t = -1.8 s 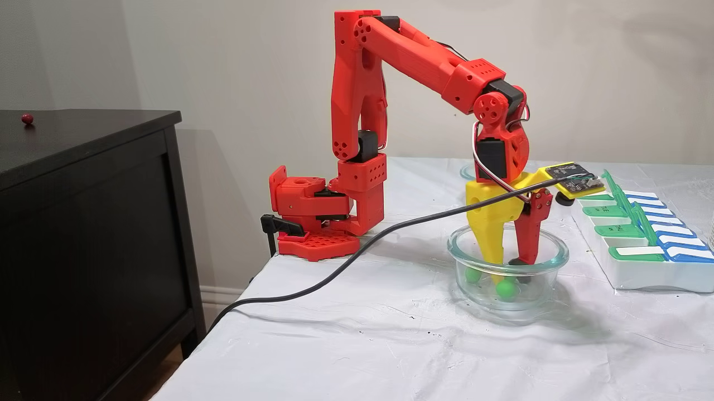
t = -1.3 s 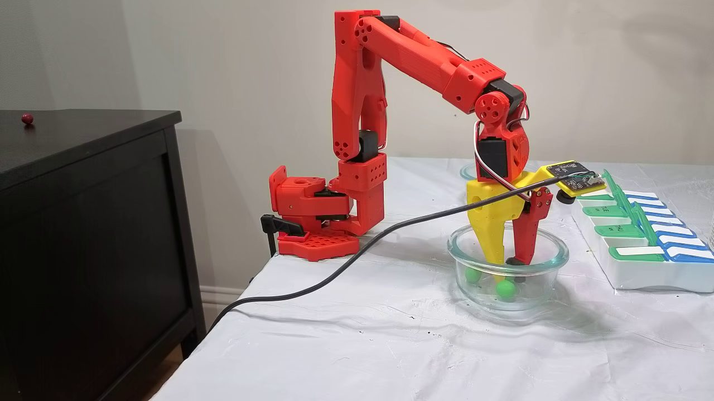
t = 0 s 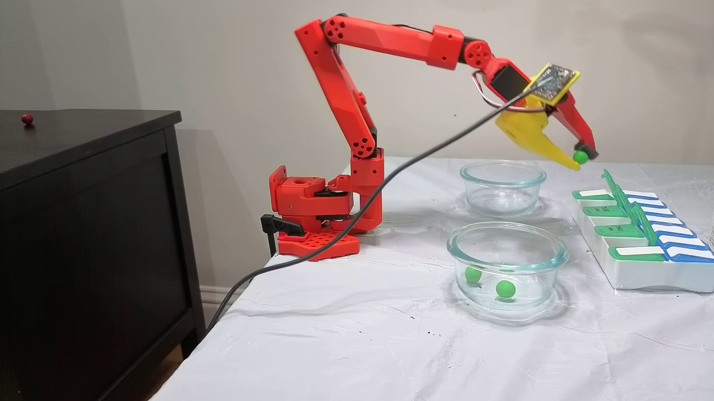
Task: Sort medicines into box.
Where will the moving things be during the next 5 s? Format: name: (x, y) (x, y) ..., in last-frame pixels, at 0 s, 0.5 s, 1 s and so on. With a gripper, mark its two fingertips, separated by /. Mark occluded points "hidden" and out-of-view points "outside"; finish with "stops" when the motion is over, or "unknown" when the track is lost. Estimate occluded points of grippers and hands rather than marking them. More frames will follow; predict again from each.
green ball: (580, 157) (578, 168) (587, 179) (587, 192) (590, 195) (590, 195) hidden hidden hidden hidden hidden
yellow and red gripper: (578, 169)/(590, 156) (577, 180)/(588, 167) (585, 190)/(597, 178) (585, 203)/(598, 190) (588, 206)/(601, 194) (582, 207)/(597, 195) (563, 200)/(577, 191) (538, 201)/(547, 196) (510, 236)/(521, 229) (482, 271)/(495, 263) (494, 263)/(508, 254)

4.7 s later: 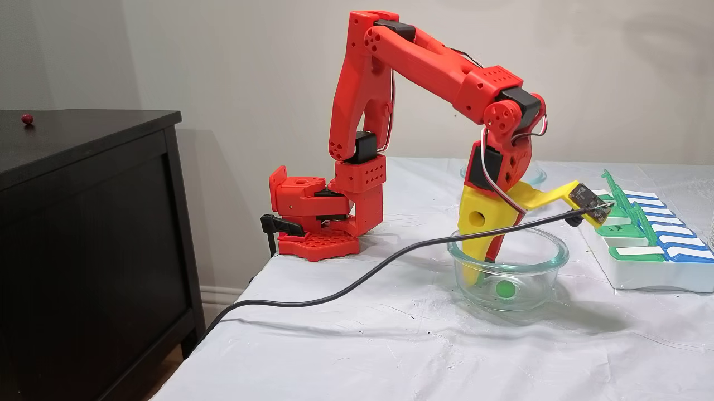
green ball: hidden hidden hidden (578, 181) (588, 192) (598, 203) (605, 216) (609, 225) hidden hidden hidden
yellow and red gripper: (471, 285)/(484, 276) (509, 249)/(524, 239) (547, 212)/(563, 202) (574, 195)/(590, 184) (583, 205)/(600, 194) (593, 215)/(609, 205) (597, 221)/(619, 208) (585, 217)/(608, 205) (552, 206)/(561, 203) (508, 218)/(528, 219) (486, 247)/(526, 252)

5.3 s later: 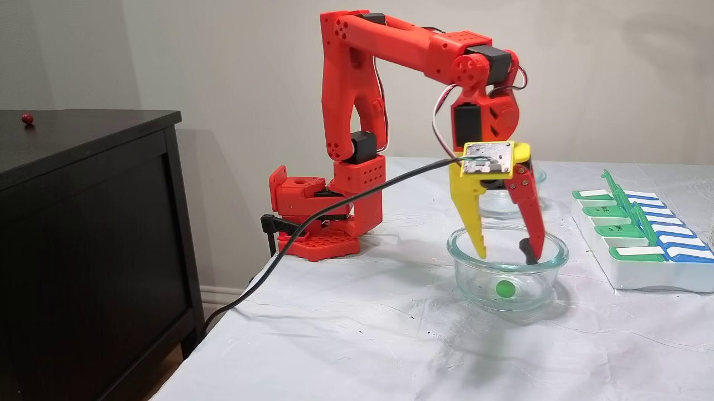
green ball: (505, 290) (505, 290) (505, 290) (505, 290) (505, 290) (505, 290) (504, 288) (502, 256) (578, 200) (626, 207) (630, 192)
yellow and red gripper: (483, 257)/(531, 263) (484, 270)/(531, 274) (484, 282)/(531, 286) (486, 290)/(530, 292) (489, 293)/(529, 295) (492, 297)/(527, 297) (494, 297)/(518, 296) (491, 263)/(513, 262) (570, 212)/(590, 202) (620, 217)/(638, 206) (624, 204)/(642, 191)

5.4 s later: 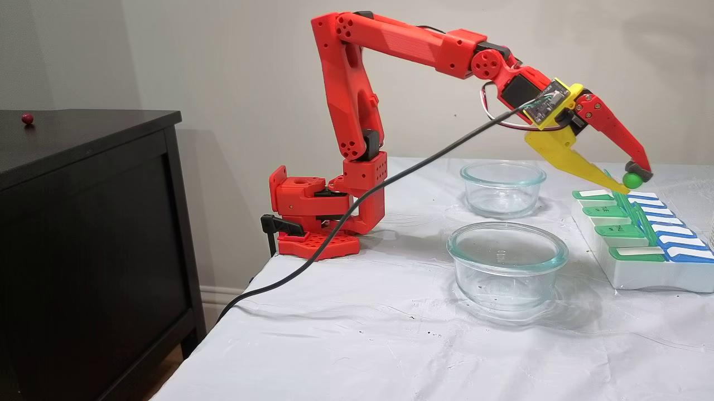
green ball: (633, 180) (618, 206) (602, 231) (623, 226) hidden hidden hidden hidden hidden hidden hidden
green pill box lid: (611, 186) (611, 186) (611, 186) (611, 186) (611, 186) (611, 186) (611, 186) (608, 190) (598, 199) (604, 192) (605, 190)
yellow and red gripper: (627, 193)/(645, 178) (611, 217)/(629, 205) (595, 241)/(614, 232) (617, 235)/(635, 224) (621, 229)/(636, 220) (622, 218)/(635, 211) (616, 186)/(623, 179) (612, 177)/(616, 172) (586, 199)/(590, 195) (562, 213)/(569, 210) (590, 184)/(596, 180)

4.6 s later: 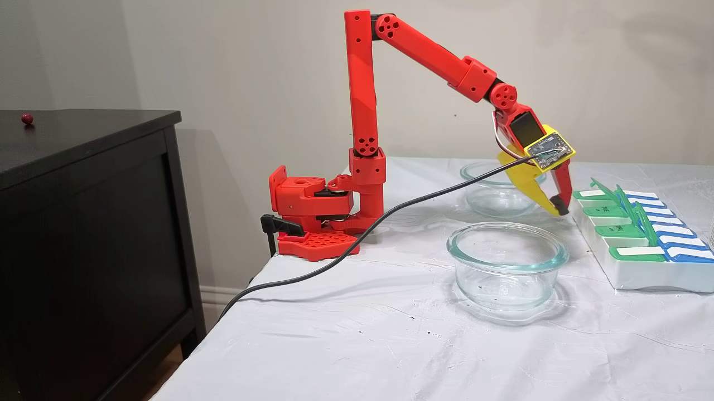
green pill box lid: (625, 203) (625, 203) (625, 203) (625, 203) (625, 203) (625, 203) (622, 205) (616, 212) (610, 218) stops
yellow and red gripper: (558, 216)/(564, 213) (598, 176)/(604, 172) (602, 183)/(608, 177) (591, 203)/(597, 198) (566, 211)/(572, 207) (604, 189)/(609, 184) (633, 179)/(638, 174) (625, 198)/(631, 194) (617, 214)/(624, 210) stops

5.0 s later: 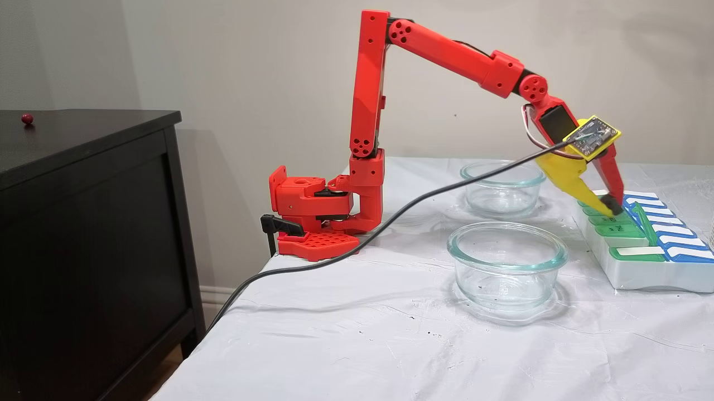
green pill box lid: (644, 224) (644, 224) (644, 224) (629, 236) stops
yellow and red gripper: (611, 216)/(619, 213) (624, 197)/(630, 192) (647, 203)/(654, 198) (637, 236)/(645, 232) (622, 245)/(631, 241) (631, 246)/(638, 240) (627, 245)/(633, 239) (621, 245)/(626, 239) (597, 238)/(603, 233) (526, 205)/(532, 200) (460, 215)/(467, 212)

